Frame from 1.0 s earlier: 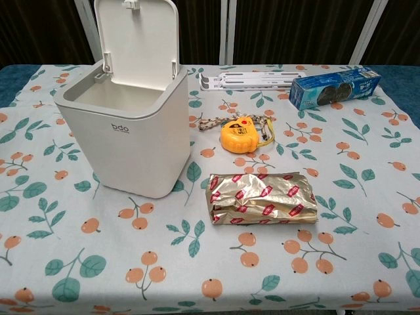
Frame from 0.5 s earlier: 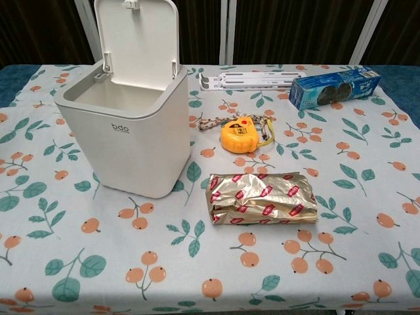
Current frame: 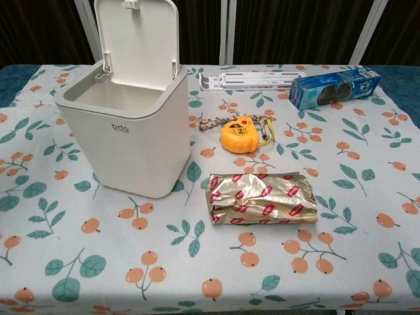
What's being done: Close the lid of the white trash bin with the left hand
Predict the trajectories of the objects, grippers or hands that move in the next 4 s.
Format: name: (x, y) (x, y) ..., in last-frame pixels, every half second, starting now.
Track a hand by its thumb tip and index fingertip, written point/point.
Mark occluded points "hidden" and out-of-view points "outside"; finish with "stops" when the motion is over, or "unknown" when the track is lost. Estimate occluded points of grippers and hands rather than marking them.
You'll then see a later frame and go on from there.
white trash bin lid: (138, 41) (138, 41) (136, 41) (127, 52) (123, 71) (121, 83) stops
left robot hand: outside outside (116, 12)/(164, 0) (91, 20)/(147, 3) (80, 49)/(140, 13) (77, 68)/(137, 33) (78, 83)/(137, 43) (65, 63)/(124, 17) outside

